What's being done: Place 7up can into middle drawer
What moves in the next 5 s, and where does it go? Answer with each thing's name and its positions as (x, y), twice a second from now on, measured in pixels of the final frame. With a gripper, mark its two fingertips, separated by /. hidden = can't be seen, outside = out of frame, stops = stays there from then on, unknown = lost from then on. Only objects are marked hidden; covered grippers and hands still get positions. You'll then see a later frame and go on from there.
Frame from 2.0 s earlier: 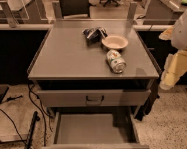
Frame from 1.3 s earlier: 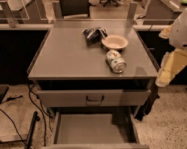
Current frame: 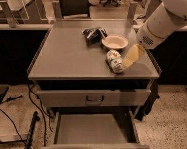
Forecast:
robot gripper with yellow fingers: (122, 68)/(138, 36) (114, 68)/(130, 39) (109, 69)/(125, 42) (106, 69)/(122, 44) (105, 70)/(122, 46) (104, 71)/(122, 47) (104, 73)/(121, 49) (105, 73)/(121, 51) (108, 72)/(120, 54) (109, 71)/(119, 58) (111, 69)/(120, 58)

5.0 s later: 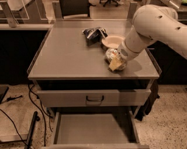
white and green 7up can: (116, 59) (117, 56) (116, 54) (117, 58) (117, 58) (126, 65) (129, 73) (129, 90) (126, 103) (125, 104) (123, 108)
robot gripper with yellow fingers: (111, 69)/(120, 58) (114, 67)/(122, 55) (116, 66)/(123, 52) (119, 69)/(125, 53) (121, 71)/(124, 51) (131, 79)/(133, 58) (134, 87)/(135, 64) (134, 105)/(134, 82) (130, 117)/(129, 95) (130, 118)/(129, 96) (128, 122)/(126, 100)

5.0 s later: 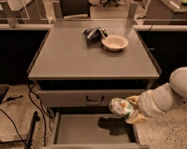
white and green 7up can: (123, 108) (117, 114) (113, 116) (112, 121) (109, 125) (106, 127) (102, 130) (101, 130) (100, 129) stops
robot gripper with yellow fingers: (128, 122)/(126, 100) (120, 126)/(119, 106) (117, 128)/(115, 109) (116, 133)/(113, 114) (113, 135)/(111, 118) (109, 137)/(107, 120) (105, 139)/(104, 123) (104, 139)/(103, 123) (104, 138)/(102, 122) stops

